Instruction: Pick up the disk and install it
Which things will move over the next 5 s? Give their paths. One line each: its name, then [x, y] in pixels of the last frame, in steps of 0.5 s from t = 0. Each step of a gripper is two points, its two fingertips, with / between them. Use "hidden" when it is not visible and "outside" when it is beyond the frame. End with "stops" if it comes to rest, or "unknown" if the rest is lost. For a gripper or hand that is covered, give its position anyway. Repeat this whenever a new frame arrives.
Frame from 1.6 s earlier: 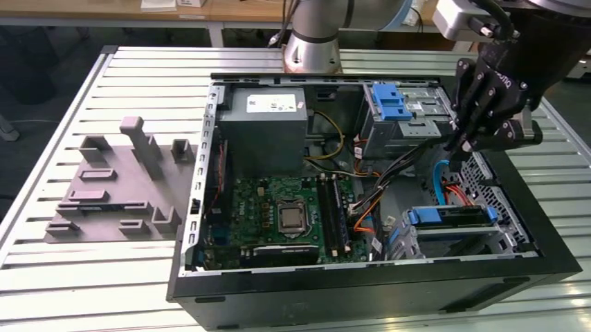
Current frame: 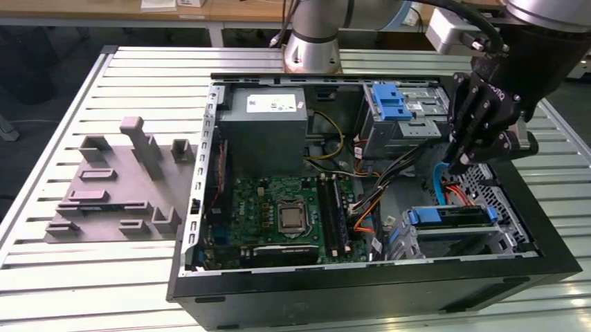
gripper: [449, 163]/[454, 172] [451, 169]/[452, 172] [451, 172]/[451, 172] [452, 174]/[453, 175] [452, 175]/[455, 180] [452, 176]/[457, 185] [452, 180]/[454, 184] [448, 176]/[450, 180] [450, 182]/[452, 186] [453, 190]/[455, 194] [453, 192]/[455, 196]

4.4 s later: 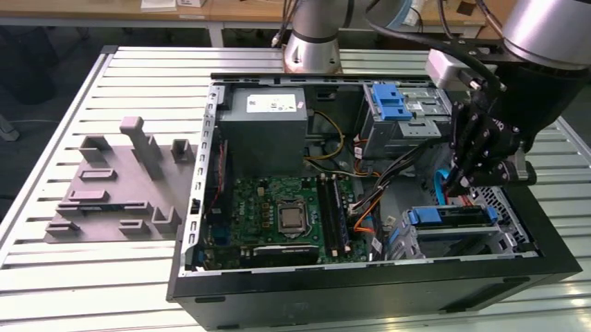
gripper: [452, 189]/[454, 193] [453, 192]/[455, 196] [454, 197]/[456, 201] [452, 198]/[454, 202] [453, 204]/[454, 208] stops

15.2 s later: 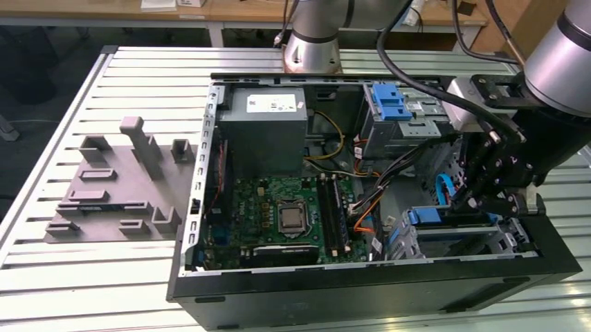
gripper: [460, 205]/[462, 209] [460, 205]/[462, 210] [461, 206]/[462, 210] [461, 206]/[462, 211] [460, 207]/[462, 211] [460, 208]/[461, 212] [460, 208]/[461, 212] [458, 203]/[463, 216] [456, 196]/[467, 222] [459, 190]/[471, 221] [461, 189]/[473, 217]

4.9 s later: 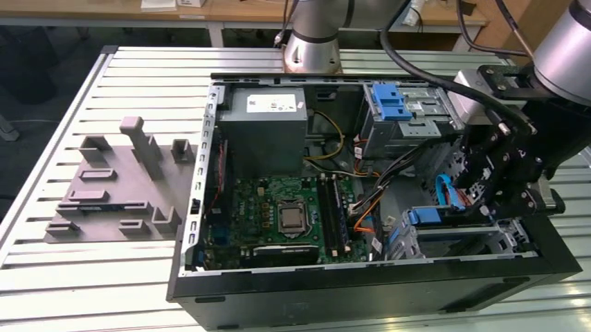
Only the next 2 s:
gripper: [461, 188]/[474, 218] [463, 195]/[470, 211] [465, 200]/[468, 206] stops

